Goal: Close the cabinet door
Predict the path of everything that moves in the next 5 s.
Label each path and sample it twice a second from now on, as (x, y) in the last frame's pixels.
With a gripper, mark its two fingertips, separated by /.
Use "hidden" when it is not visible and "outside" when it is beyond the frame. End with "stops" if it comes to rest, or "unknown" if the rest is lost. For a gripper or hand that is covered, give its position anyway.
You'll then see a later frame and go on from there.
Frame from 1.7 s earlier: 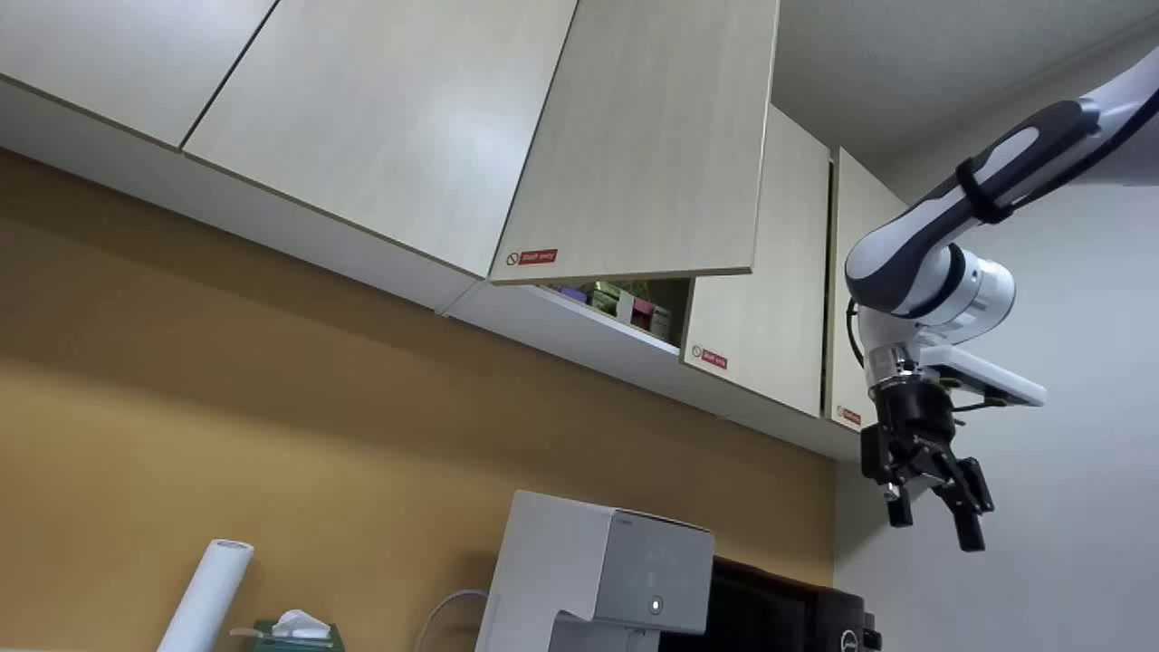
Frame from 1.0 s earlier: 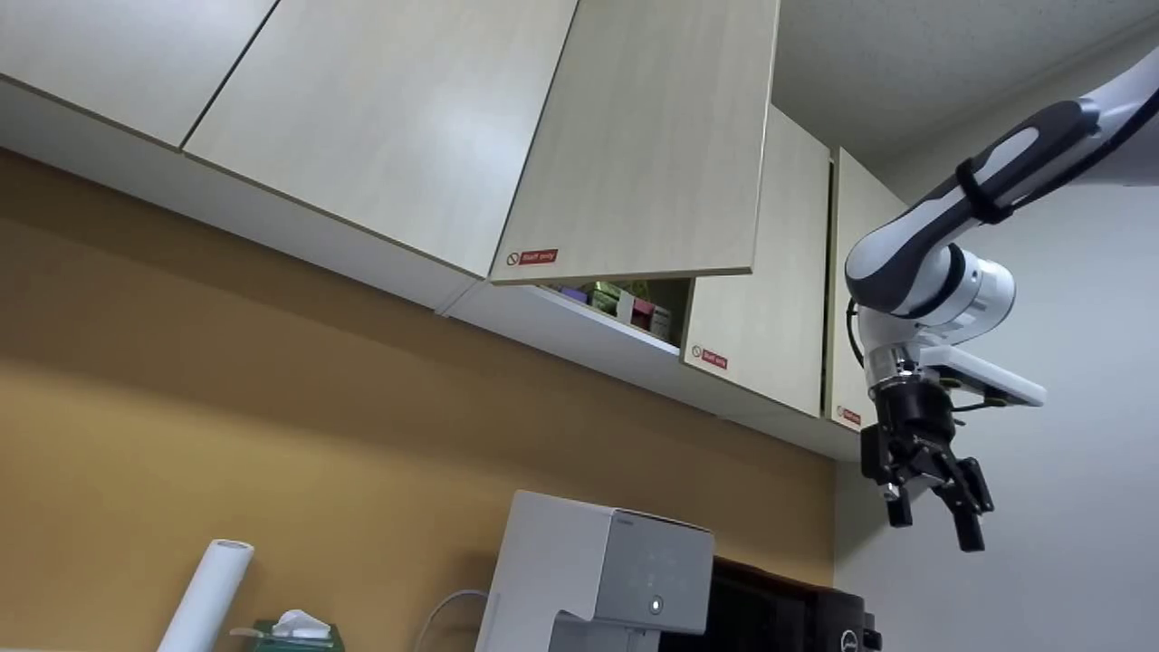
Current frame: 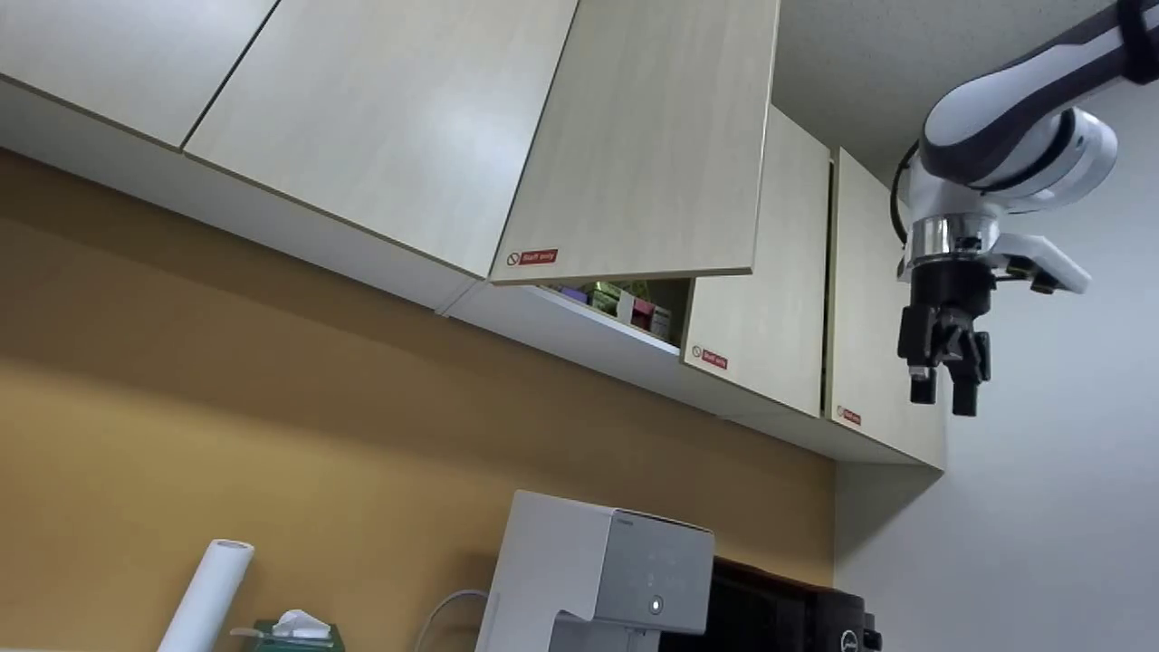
gripper: (960, 415)/(923, 405) (947, 394)/(911, 382) (855, 341)/(827, 322) (813, 291)/(790, 262) (792, 268)/(767, 236) (772, 262)/(744, 232) (749, 259)/(720, 231) (729, 249)/(716, 234) (728, 246)/(719, 236) (739, 261)/(735, 253) (758, 265)/(759, 258)

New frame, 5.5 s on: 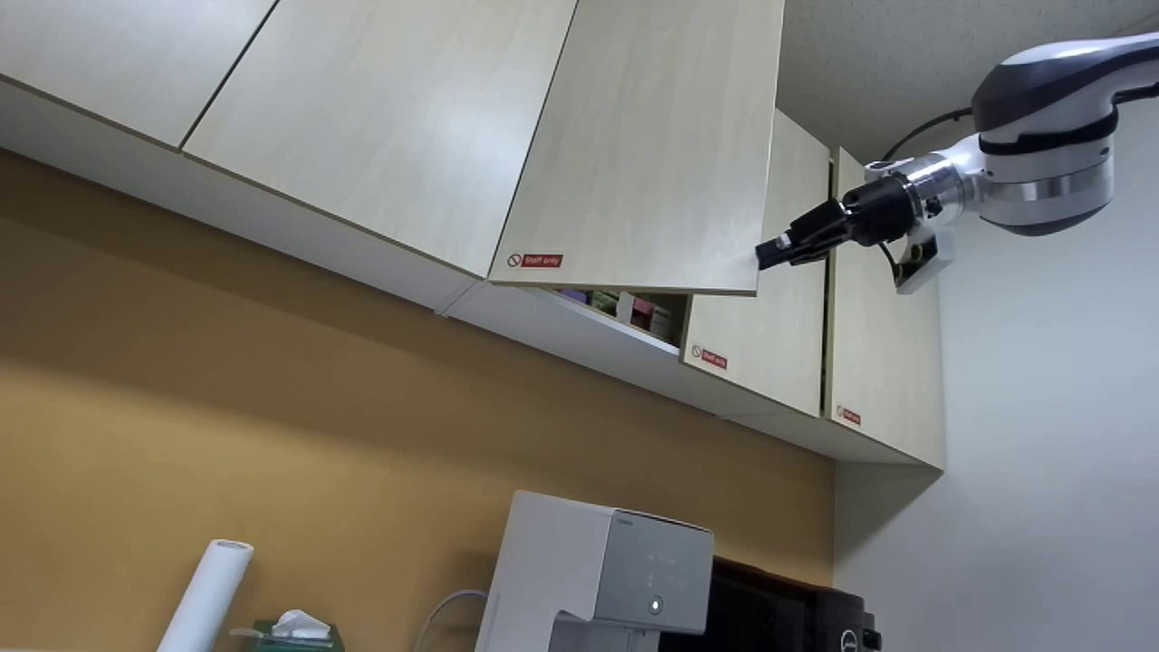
light wood cabinet door with red sticker: (656, 120) (656, 120) (656, 121) (655, 127) (653, 133) (651, 136) (649, 141) (646, 145) (643, 150) stops
gripper: (757, 264)/(758, 257) (748, 270)/(748, 263) (729, 276)/(730, 270) (728, 290)/(732, 286) (726, 296)/(731, 291) (724, 300)/(728, 296) (719, 308)/(725, 304) (710, 316)/(717, 314) (702, 322)/(710, 320) (697, 325)/(705, 324) (687, 317)/(700, 316)

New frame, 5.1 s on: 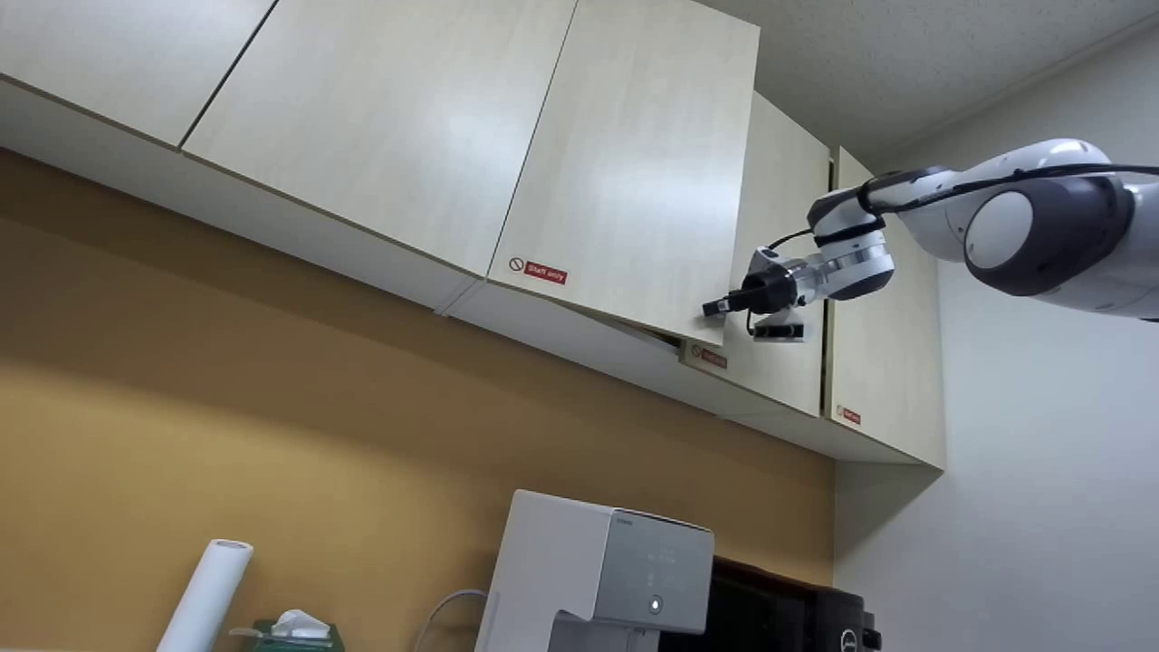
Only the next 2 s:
gripper: (686, 316)/(701, 314) (687, 309)/(712, 307) (689, 311)/(707, 310) (688, 313)/(699, 312) (719, 286)/(716, 288)

